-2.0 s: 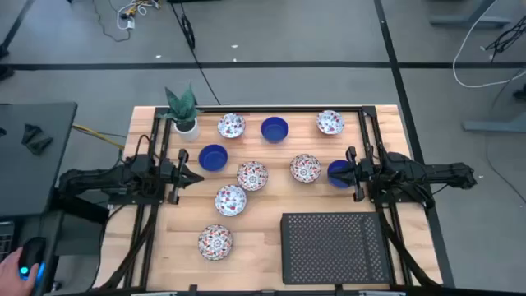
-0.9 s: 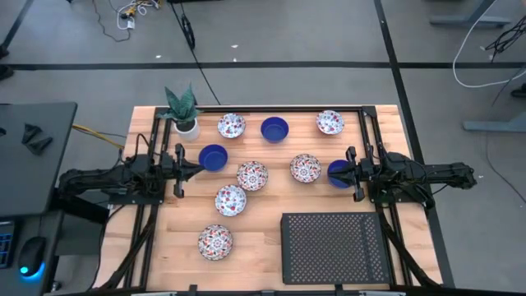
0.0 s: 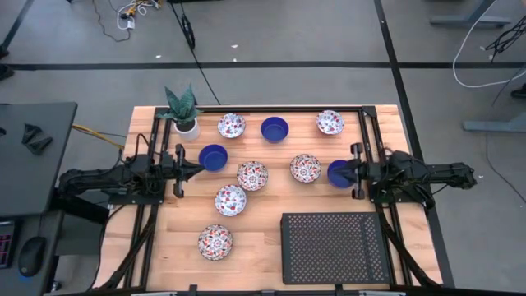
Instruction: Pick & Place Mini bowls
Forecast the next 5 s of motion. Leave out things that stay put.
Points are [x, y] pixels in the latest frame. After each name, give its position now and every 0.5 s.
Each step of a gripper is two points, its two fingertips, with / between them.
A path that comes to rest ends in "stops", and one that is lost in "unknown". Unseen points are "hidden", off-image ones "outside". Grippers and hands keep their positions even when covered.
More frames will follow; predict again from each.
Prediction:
white bowl with red and blue flowers: [330, 123] [330, 123] [330, 123] [330, 123] hidden hidden hidden hidden hidden [334, 149] [346, 178]
robot's right gripper: [333, 171]/[333, 169] [351, 153]/[350, 151] [309, 133]/[310, 132] [319, 134]/[323, 129] [320, 139]/[326, 130] [324, 138]/[329, 131] [326, 137]/[329, 132] [327, 135]/[327, 135] [325, 143]/[325, 143] [321, 158]/[321, 158] [331, 194]/[331, 194]

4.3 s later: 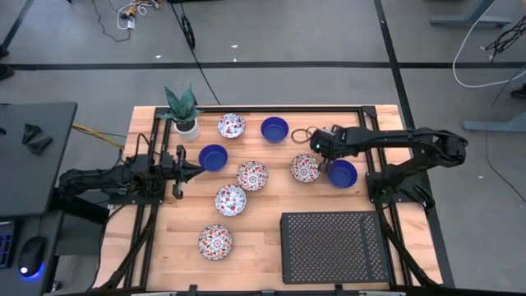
white bowl with red and blue flowers: [330, 137] [341, 167] [353, 196] [364, 225] [351, 225] [349, 224] [352, 224] [354, 225] [356, 226] stops
robot's right gripper: [325, 151]/[325, 151] [326, 174]/[326, 174] [358, 235]/[358, 235] [367, 244]/[367, 244] [354, 245]/[354, 245] [353, 243]/[353, 243] [356, 244]/[356, 244] [358, 244]/[358, 244] [362, 248]/[362, 245] [361, 249]/[361, 243] [365, 253]/[366, 242]

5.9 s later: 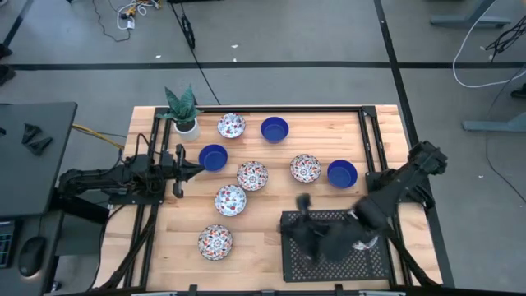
blue bowl: [213, 158] [213, 158] [213, 158] [213, 158] [213, 158] [213, 158] [212, 158] [226, 168] [249, 184] [257, 186] [259, 187]
robot's left gripper: [205, 168]/[205, 168] [205, 165]/[205, 165] [206, 164]/[206, 165] [208, 168]/[210, 178] [210, 168]/[211, 175] [212, 169]/[212, 175] [213, 172]/[213, 174] [226, 180]/[226, 180] [246, 200]/[245, 201] [250, 199]/[250, 200] [251, 199]/[251, 199]
robot's right gripper: [276, 229]/[275, 226] [248, 162]/[249, 159] [261, 162]/[262, 160] [266, 171]/[267, 168] [267, 175]/[267, 173] [266, 175]/[267, 173] [267, 175]/[267, 173] [262, 186]/[262, 183] [264, 196]/[260, 187] [268, 195]/[264, 185] [269, 197]/[268, 194]

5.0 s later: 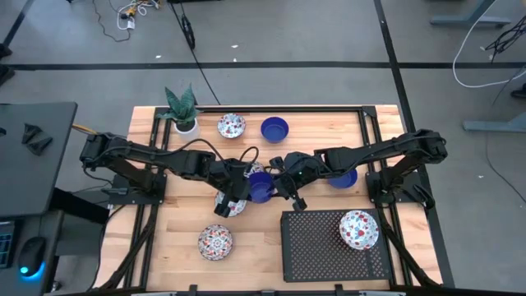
blue bowl: [259, 187] [260, 186] [265, 193] [285, 225] [315, 257] [320, 256] [325, 256] [327, 257] [328, 257] [330, 259] [331, 261]
robot's left gripper: [251, 199]/[251, 199] [257, 196]/[254, 201] [255, 183]/[250, 197] [234, 156]/[235, 168] [235, 157]/[236, 169] [235, 157]/[236, 169] [235, 157]/[236, 169] [234, 158]/[235, 169] [232, 158]/[234, 170] stops
robot's right gripper: [269, 197]/[267, 193] [268, 201]/[268, 201] [270, 205]/[270, 205] [303, 245]/[303, 244] [330, 276]/[329, 276] [333, 275]/[333, 274] [338, 281]/[336, 274] [302, 250]/[301, 245] [306, 240]/[306, 240] [314, 243]/[314, 243] [292, 214]/[292, 214]

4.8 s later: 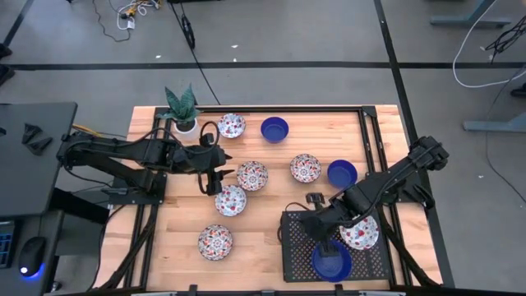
white bowl with red and black mandala pattern: [215, 243] [215, 243] [215, 243] [215, 243] [215, 243] [215, 243] [215, 243] [212, 243] [212, 243] [223, 225] [234, 206]
robot's left gripper: [232, 158]/[234, 170] [226, 163]/[229, 174] [206, 174]/[211, 182] [197, 196]/[203, 202] [199, 219]/[203, 225] [199, 229]/[204, 236] [201, 230]/[206, 235] [204, 233]/[204, 234] [205, 229]/[206, 229] [222, 193]/[222, 193] [232, 177]/[232, 178]
robot's right gripper: [306, 231]/[306, 231] [258, 198]/[258, 197] [259, 170]/[259, 170] [263, 175]/[263, 175] [263, 175]/[263, 174] [263, 175]/[263, 174] [263, 175]/[263, 174] [263, 175]/[263, 174] [257, 186]/[257, 186] [258, 207]/[255, 202] [256, 208]/[249, 197]

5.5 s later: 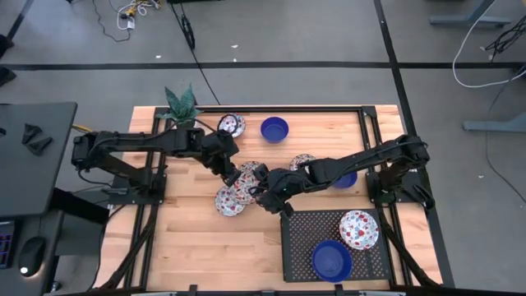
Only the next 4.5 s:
white bowl with red and black mandala pattern: [245, 187] [246, 189] [248, 190] [268, 196] [281, 207] [295, 219] [303, 225] [304, 226] [305, 228] [306, 231]
robot's left gripper: [238, 177]/[238, 177] [242, 175]/[243, 176] [247, 165]/[249, 171] [233, 144]/[237, 152] [239, 165]/[242, 173] stops
robot's right gripper: [257, 202]/[252, 195] [256, 201]/[255, 200] [258, 205]/[258, 204] [284, 216]/[283, 216] [306, 240]/[306, 240] [306, 245]/[306, 245] [307, 244]/[307, 243] [308, 246]/[306, 241] stops

